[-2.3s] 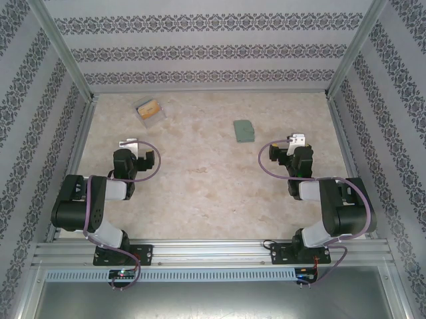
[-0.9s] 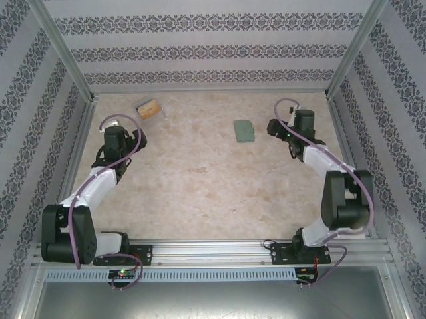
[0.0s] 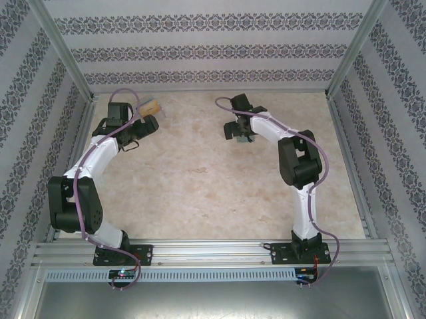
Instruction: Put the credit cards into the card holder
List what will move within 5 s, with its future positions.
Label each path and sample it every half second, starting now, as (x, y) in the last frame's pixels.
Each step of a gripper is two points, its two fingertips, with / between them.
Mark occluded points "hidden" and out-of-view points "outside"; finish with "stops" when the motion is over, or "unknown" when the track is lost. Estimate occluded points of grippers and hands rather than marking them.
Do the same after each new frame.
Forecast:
green card holder wallet: (244, 131) (235, 134) (227, 136) (213, 147) (206, 156) (204, 156) (204, 156) (205, 158) (207, 162) (214, 167) (218, 168)
robot's left gripper: (135, 135)/(154, 125) (137, 141)/(156, 131) (158, 149)/(173, 139) (191, 150)/(199, 144) (198, 151)/(202, 149) (200, 150)/(201, 150) (202, 152)/(202, 152) (203, 152)/(203, 152) (203, 154)/(203, 153) (200, 160)/(208, 156) (201, 163)/(209, 159)
robot's right gripper: (232, 134)/(252, 130) (242, 135)/(245, 134) (239, 141)/(240, 141) (207, 160)/(208, 160) (203, 159)/(204, 159) (200, 162)/(207, 159) (205, 164)/(213, 162) (205, 159)/(211, 158) (217, 158)/(217, 158) (225, 161)/(225, 161) (222, 161)/(222, 161)

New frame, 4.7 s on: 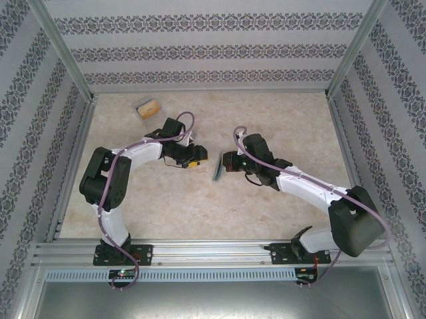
robot's left gripper: (200, 163)/(208, 159) (202, 164)/(209, 160) (203, 161)/(210, 158) (198, 162)/(206, 159) (195, 166)/(204, 163) (198, 167)/(206, 164) (205, 165)/(206, 165) (207, 165)/(211, 164) (208, 162)/(208, 162) (209, 162)/(209, 162) (200, 162)/(206, 160)
robot's right gripper: (223, 159)/(223, 159) (221, 162)/(222, 162) (215, 156)/(216, 156) (219, 158)/(219, 158) (245, 168)/(246, 168) (251, 173)/(251, 173) (249, 175)/(249, 175) (244, 174)/(245, 174) (245, 170)/(250, 171) (230, 158)/(242, 160) (227, 164)/(234, 165)

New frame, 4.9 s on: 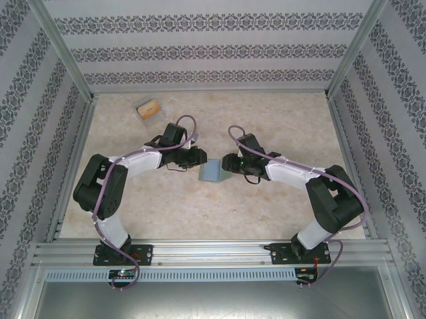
green card holder wallet: (217, 169) (224, 166) (226, 167) (224, 167) (222, 167) (221, 167) (220, 170) stops
robot's left gripper: (204, 162)/(208, 161) (195, 170)/(204, 167) (201, 164)/(215, 158) (206, 164)/(210, 162) (207, 160)/(210, 159) (209, 160)/(209, 160) (205, 163)/(205, 162) stops
robot's right gripper: (225, 164)/(234, 166) (237, 166)/(238, 166) (236, 166)/(237, 166) (235, 167)/(235, 167) (233, 167)/(233, 167) (232, 167)/(233, 167) (229, 159)/(237, 162) (209, 167)/(220, 167) (207, 168)/(216, 171) (212, 168)/(221, 172) (227, 167)/(237, 172)

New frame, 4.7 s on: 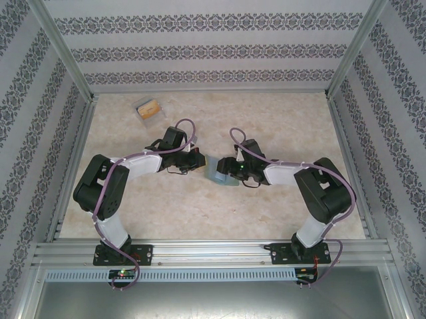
robot's right gripper: (218, 168)/(228, 171) (233, 168)/(244, 172) (213, 170)/(225, 170) (209, 170)/(221, 171) (208, 171)/(221, 173) (217, 173)/(231, 173) (228, 169)/(243, 170) (208, 176)/(222, 174) (208, 176)/(222, 175) (214, 174)/(225, 174) (218, 174)/(225, 174)

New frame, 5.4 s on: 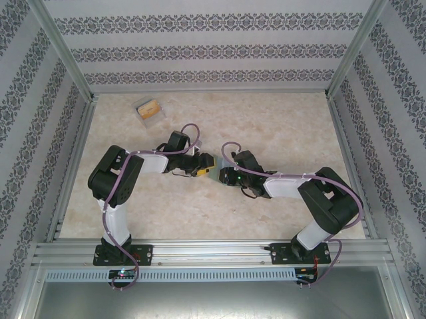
robot's left gripper: (209, 170)/(216, 166) (210, 168)/(217, 164) (213, 169)/(213, 169) (209, 174)/(209, 174) (205, 174)/(208, 171) (179, 150)/(189, 143) (145, 119)/(166, 111) (146, 118)/(165, 114) (138, 119)/(155, 113) (132, 116)/(144, 110) (136, 121)/(141, 118)
robot's right gripper: (221, 174)/(227, 175) (223, 173)/(230, 174) (236, 171)/(247, 174) (224, 161)/(232, 162) (228, 177)/(235, 178) (225, 172)/(234, 174) (232, 153)/(244, 155) (236, 152)/(248, 154) (236, 150)/(248, 152) stops

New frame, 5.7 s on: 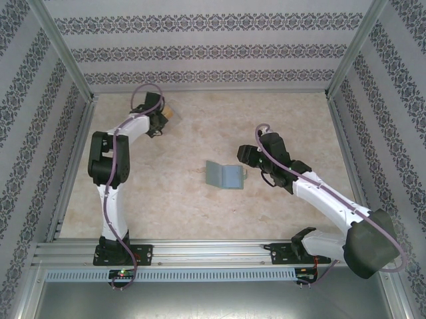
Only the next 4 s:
clear plastic stand with cards: (165, 116) (207, 131) (219, 136) (221, 138) (220, 138) (218, 136) (218, 135) (226, 138) (227, 138)
robot's left gripper: (157, 127)/(157, 126) (197, 139)/(198, 138) (214, 149)/(221, 142) (177, 132)/(188, 119) (198, 114)/(211, 109) (207, 126)/(217, 121) (205, 136)/(213, 128) (217, 145)/(226, 135) (204, 136)/(212, 125)
robot's right gripper: (241, 150)/(253, 153) (245, 153)/(256, 156) (252, 151)/(262, 157) (225, 136)/(235, 143) (226, 143)/(236, 152) (223, 136)/(231, 145) (224, 126)/(230, 134) (231, 123)/(237, 131) (237, 125)/(249, 128)

